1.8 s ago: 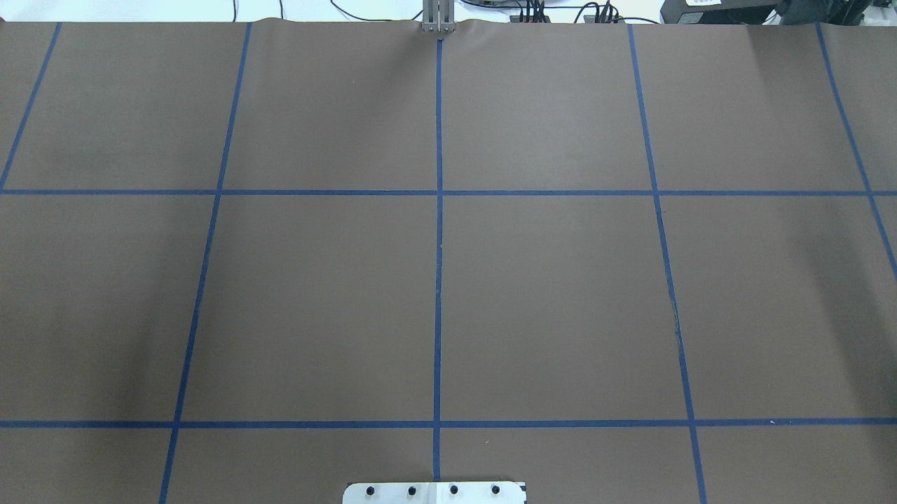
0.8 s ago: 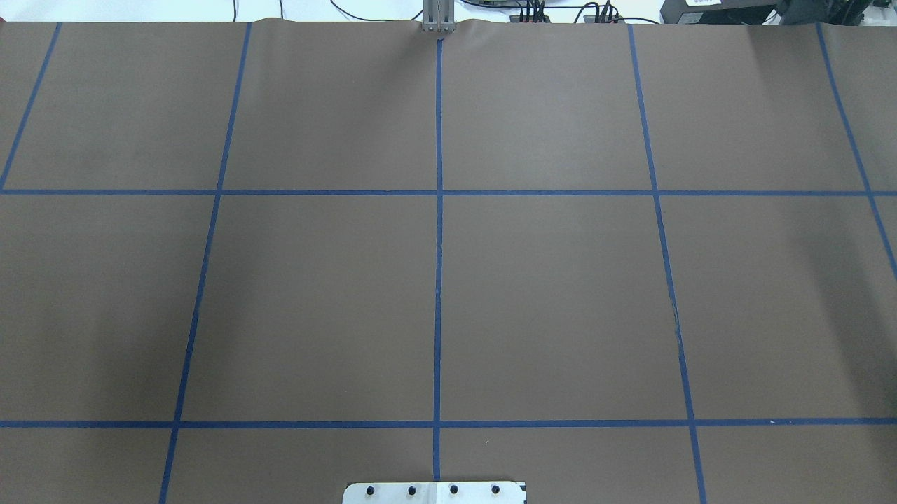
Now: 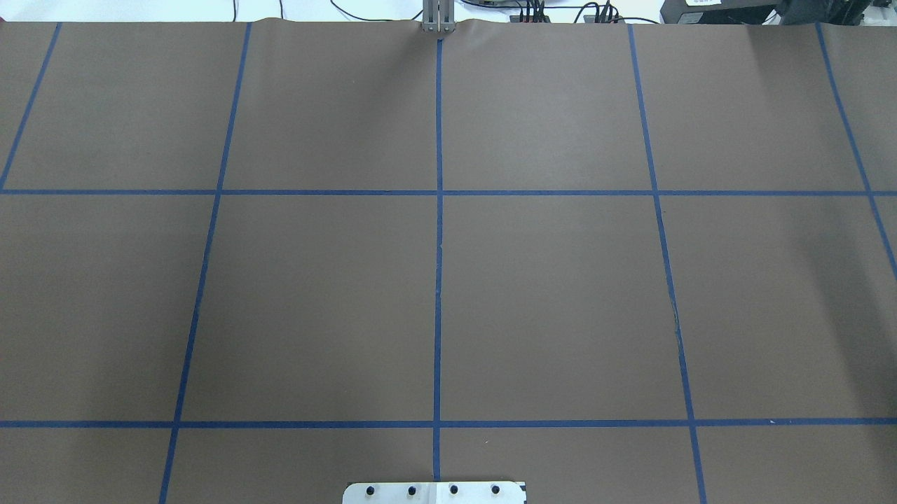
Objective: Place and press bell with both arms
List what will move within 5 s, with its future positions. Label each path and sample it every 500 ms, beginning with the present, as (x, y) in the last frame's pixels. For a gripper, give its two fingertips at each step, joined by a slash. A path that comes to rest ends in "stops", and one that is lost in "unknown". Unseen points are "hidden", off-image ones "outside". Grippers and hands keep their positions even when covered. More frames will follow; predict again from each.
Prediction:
robot's left gripper: outside outside outside/(18, 274) outside outside outside outside outside outside outside outside

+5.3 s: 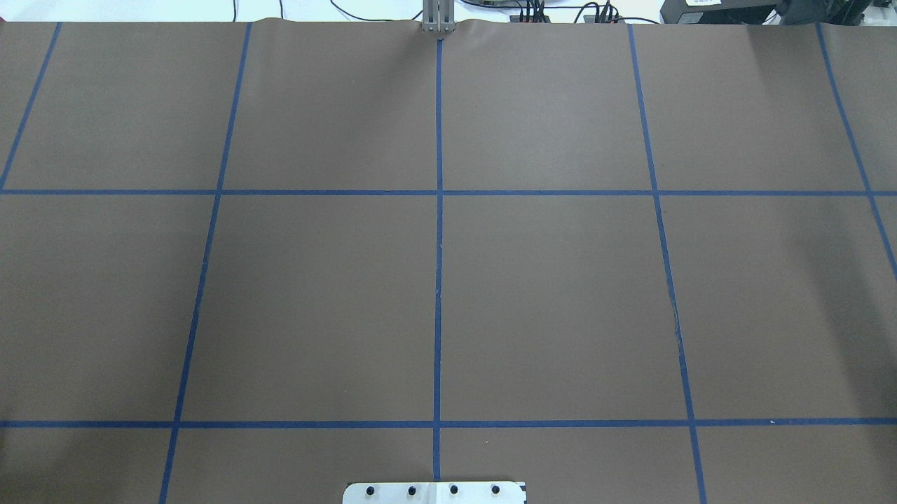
robot's left gripper: outside outside outside outside outside outside outside outside outside/(31, 238) (100, 183)/(145, 174) (220, 161)/(260, 160)

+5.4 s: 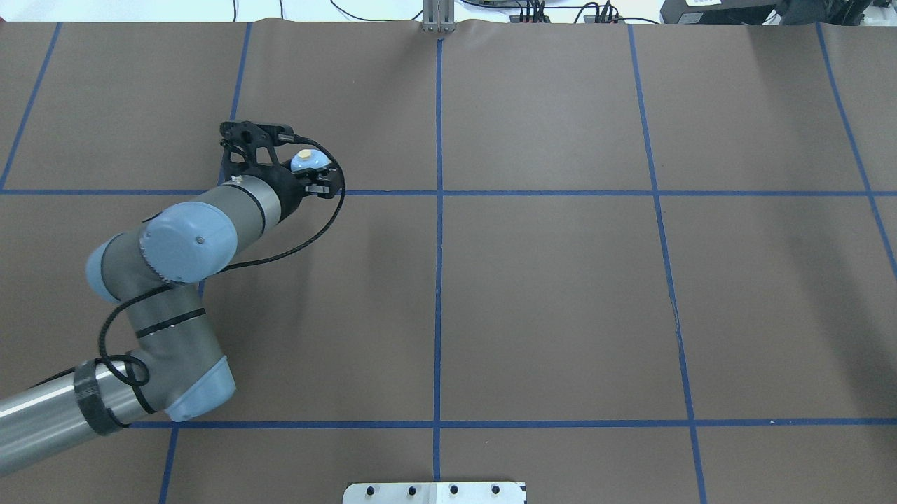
light blue bell: (310, 165) (374, 181) (421, 192) (436, 197) (439, 200) stops
robot's left gripper: (301, 172)/(337, 175) (376, 189)/(410, 194) (409, 193)/(442, 197) (423, 194)/(456, 198) (425, 197)/(458, 201) (432, 199)/(466, 204) (431, 195)/(477, 203) (422, 155)/(469, 165) (377, 123)/(422, 131) (288, 110)/(332, 119) (198, 116)/(241, 125)
robot's right gripper: outside outside outside outside outside outside (892, 150)/outside (782, 140)/(800, 140) (687, 138)/(687, 138) (576, 140)/(576, 140) (499, 151)/(499, 151)

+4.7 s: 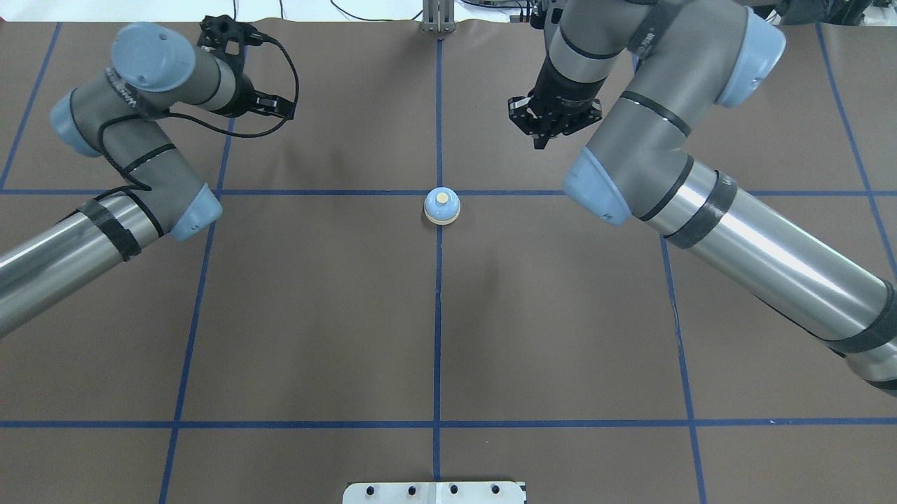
robot's left gripper: (248, 114)/(292, 124) (143, 109)/(186, 118) (59, 92)/(105, 102) (1, 98)/(51, 113) outside/(43, 116) outside/(41, 117) outside/(41, 119) outside/(33, 117) outside outside outside
robot's right gripper: (537, 145)/(537, 145) (472, 161)/(472, 161) (456, 181)/(456, 181) (444, 183)/(444, 183) (442, 189)/(442, 189) (447, 192)/(447, 192) (448, 193)/(448, 193) (442, 173)/(442, 173) (450, 151)/(478, 151) (545, 121)/(599, 121) (675, 114)/(726, 109)

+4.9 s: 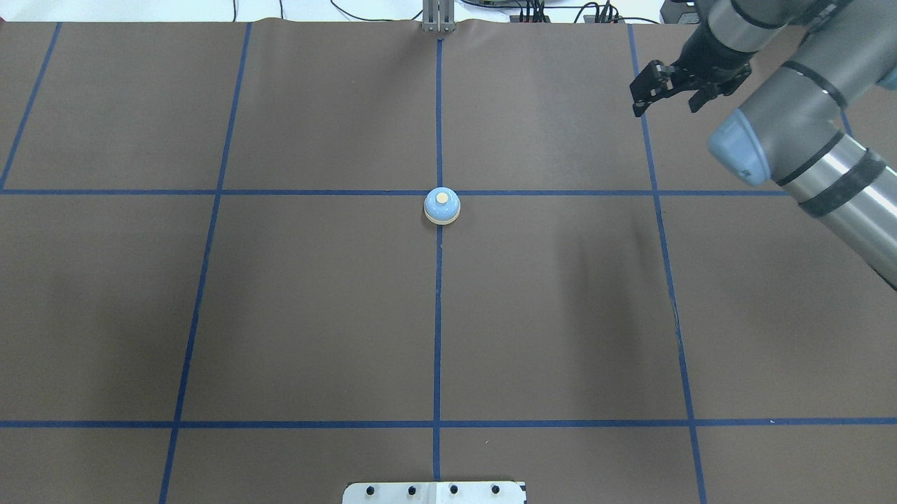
robot's right gripper: (641, 114)/(692, 109) (786, 126)/(834, 117) outside outside outside stops

